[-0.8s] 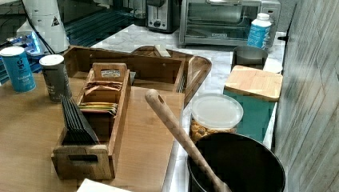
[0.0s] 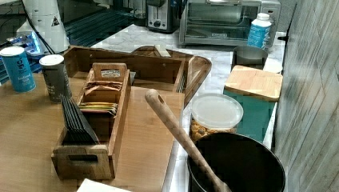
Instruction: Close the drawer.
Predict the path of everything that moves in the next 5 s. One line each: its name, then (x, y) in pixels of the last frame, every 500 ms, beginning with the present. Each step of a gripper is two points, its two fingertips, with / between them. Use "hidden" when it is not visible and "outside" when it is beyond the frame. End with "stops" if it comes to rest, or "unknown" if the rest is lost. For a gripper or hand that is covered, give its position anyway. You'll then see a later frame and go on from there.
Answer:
wooden drawer: (121, 77) (121, 77) (121, 77) (121, 77) (121, 77) (121, 77) (121, 77) (120, 80) (114, 92) hidden hidden
robot gripper: outside outside outside (159, 34)/(160, 32) (159, 50)/(160, 49) (151, 53)/(152, 52) (143, 56)/(144, 55) (136, 61)/(138, 60) (132, 73)/(134, 71) (130, 79)/(131, 77) (127, 86)/(129, 83)

